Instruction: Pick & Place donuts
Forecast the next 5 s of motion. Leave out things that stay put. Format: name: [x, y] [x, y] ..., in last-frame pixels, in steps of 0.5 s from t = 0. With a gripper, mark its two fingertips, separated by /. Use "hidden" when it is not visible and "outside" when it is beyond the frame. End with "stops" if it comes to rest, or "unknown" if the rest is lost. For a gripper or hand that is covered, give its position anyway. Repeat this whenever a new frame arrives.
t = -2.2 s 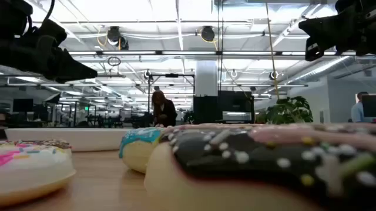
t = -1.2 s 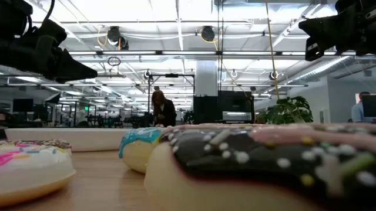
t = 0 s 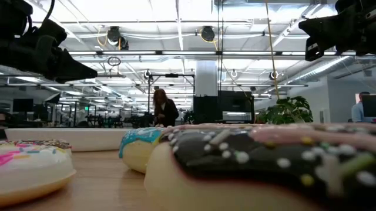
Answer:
robot's left gripper: [99, 74]/[99, 73] [99, 74]/[99, 73] [99, 74]/[99, 73] [99, 74]/[99, 73] [99, 74]/[99, 73] [99, 74]/[99, 73] [99, 74]/[99, 73] [99, 73]/[99, 72] [100, 70]/[100, 68] [100, 71]/[100, 69] [101, 64]/[101, 62]
robot's right gripper: [302, 41]/[302, 41] [302, 41]/[302, 41] [302, 41]/[302, 41] [302, 41]/[302, 41] [302, 41]/[302, 41] [302, 41]/[302, 41] [302, 40]/[302, 40] [302, 39]/[302, 39] [300, 2]/[300, 2] outside outside

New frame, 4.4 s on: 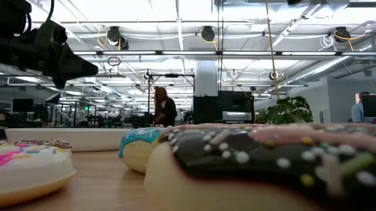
pink frosted donut: hidden hidden hidden hidden hidden hidden hidden [367, 138] [361, 40] [272, 9] [254, 81]
robot's left gripper: [100, 71]/[100, 69] [101, 65]/[101, 62] stops
robot's right gripper: outside outside [312, 66]/[312, 66] [328, 45]/[308, 57] [364, 94]/[305, 103] [371, 136]/[309, 132] [374, 172]/[320, 161] [364, 179]/[354, 177] [338, 61]/[336, 62] [256, 25]/[256, 26] [252, 94]/[252, 94]

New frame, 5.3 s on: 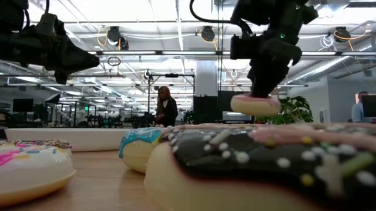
pink frosted donut: [256, 105] [259, 121] hidden hidden hidden hidden hidden hidden hidden hidden hidden
robot's right gripper: [254, 111]/[254, 112] [256, 131]/[256, 131] [256, 145]/[255, 145] [255, 142]/[253, 141] [253, 129]/[250, 129] [247, 85]/[246, 92] [261, 31]/[261, 32] outside outside outside outside

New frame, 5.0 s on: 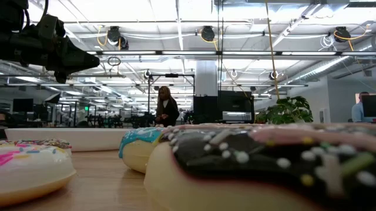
blue frosted donut: [170, 151] [170, 151] [170, 151] [170, 151] [170, 151] [170, 151] [170, 151] [170, 151] [171, 150] [170, 150] [184, 108]
robot's right gripper: outside outside [156, 49]/[156, 49] [159, 92]/[159, 92] [152, 84]/[152, 84] [152, 80]/[152, 81] [162, 97]/[159, 102] [154, 104]/[154, 111] [169, 141]/[167, 141] [164, 170]/[164, 163] [176, 152]/[176, 152]

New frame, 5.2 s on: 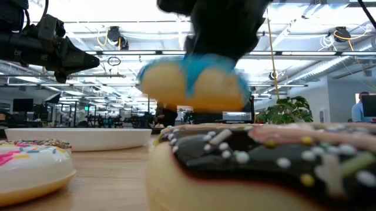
blue frosted donut: [193, 83] hidden hidden [311, 18] [310, 94] [316, 105] [316, 113] [317, 121] [317, 127] [313, 127] [309, 127]
robot's right gripper: [180, 98]/[180, 99] outside outside [291, 43]/[291, 43] [299, 99]/[298, 99] [302, 112]/[302, 112] [307, 135]/[307, 135] [307, 135]/[305, 135] [310, 136]/[306, 136] [306, 125]/[299, 126] [286, 98]/[282, 102]

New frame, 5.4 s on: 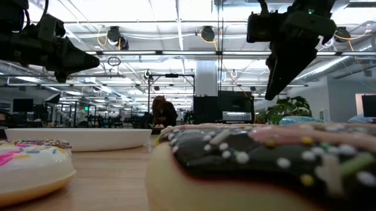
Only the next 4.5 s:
robot's right gripper: [270, 99]/[268, 101] [281, 117]/[281, 117] [289, 134]/[289, 134] [274, 115]/[274, 115] [241, 20]/[241, 21] outside [179, 23]/[179, 23] [190, 42]/[159, 59] [207, 102]/[173, 103] [234, 168]/[191, 148]

